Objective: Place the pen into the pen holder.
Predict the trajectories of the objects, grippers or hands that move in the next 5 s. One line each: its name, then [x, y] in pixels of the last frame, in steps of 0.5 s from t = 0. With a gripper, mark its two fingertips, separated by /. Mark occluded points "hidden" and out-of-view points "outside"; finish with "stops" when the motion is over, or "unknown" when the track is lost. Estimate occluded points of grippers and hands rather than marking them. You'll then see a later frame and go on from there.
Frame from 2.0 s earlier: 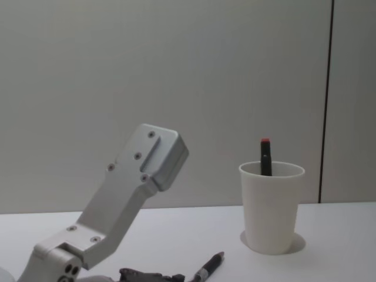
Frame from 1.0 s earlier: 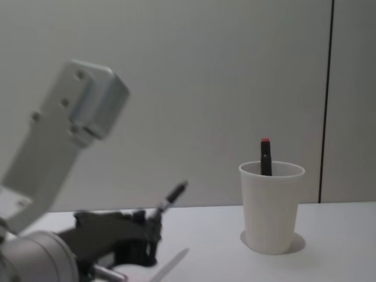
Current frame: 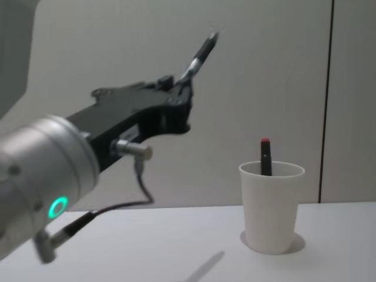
black pen with silver tip: [183, 80] [231, 38] [247, 21] [251, 16] stops
left gripper: [168, 80]/[186, 82] [212, 41]/[231, 41] [228, 25]/[248, 24] [233, 20]/[253, 18] [235, 18]/[255, 16] stops
right gripper: outside [360, 45]/[375, 63] [323, 32]/[356, 47] [305, 18]/[333, 41] [325, 15]/[349, 29] [340, 16]/[358, 0] [296, 8]/[305, 0] [271, 11]/[278, 0] [262, 11]/[271, 0] [254, 11]/[263, 0] [254, 9]/[262, 0]

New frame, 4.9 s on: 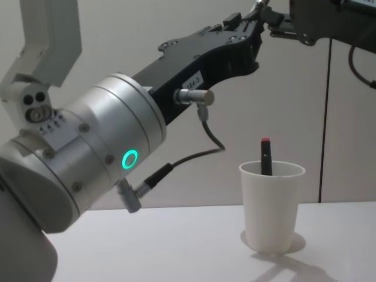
black pen with silver tip: [253, 14] [253, 14] [253, 14] [253, 14] [253, 14] [253, 14] [253, 14] [253, 15] [253, 15] [259, 15] [290, 14]
left gripper: [235, 17]/[256, 15] [235, 17]/[256, 15] [235, 17]/[256, 15] [236, 18]/[256, 16] [236, 18]/[256, 16] [236, 18]/[256, 16] [235, 18]/[256, 16] [232, 18]/[261, 14] [229, 18]/[265, 12] [225, 18]/[270, 11] [220, 19]/[276, 11]
right gripper: [254, 11]/[263, 0] [250, 4]/[260, 0] [251, 0]/[256, 0] [251, 0]/[256, 0] [251, 0]/[256, 0] [251, 0]/[256, 0] [251, 0]/[256, 0] [251, 0]/[256, 0] [251, 0]/[256, 0] [257, 0]/[261, 0] [283, 0]/[287, 0]

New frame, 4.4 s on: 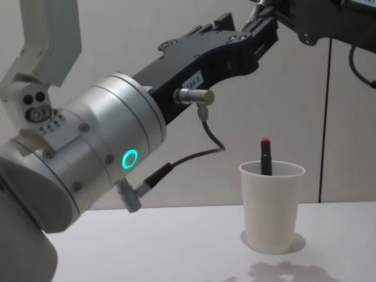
black pen with silver tip: [253, 15] [284, 14] [314, 14] [345, 13] [329, 63] [310, 76] [291, 88] [274, 133] [270, 164] [276, 179] [281, 194]
left gripper: [226, 18]/[269, 11] [221, 19]/[275, 11] [216, 20]/[281, 11] [211, 21]/[287, 11] stops
right gripper: [251, 0]/[256, 0] [278, 0]/[282, 0] [305, 0]/[307, 0] [331, 0]/[333, 0] [313, 43]/[312, 44] [294, 55]/[291, 56] [275, 69]/[273, 70] [262, 95]/[257, 96] [262, 100]/[251, 100] [269, 91]/[251, 92] [276, 82]/[250, 83]

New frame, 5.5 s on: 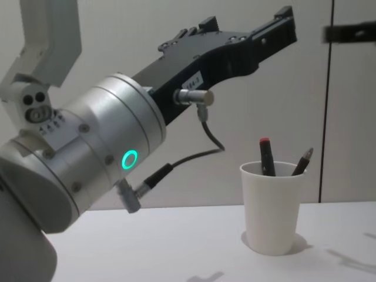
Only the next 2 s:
left gripper: [211, 21]/[287, 11] [184, 75]/[250, 80] [163, 94]/[225, 103] [142, 112]/[200, 126] [130, 123]/[186, 140]
right gripper: [350, 36]/[325, 35] [355, 32]/[375, 26] [343, 80]/[375, 80] [331, 128]/[375, 135] [324, 156]/[375, 167]

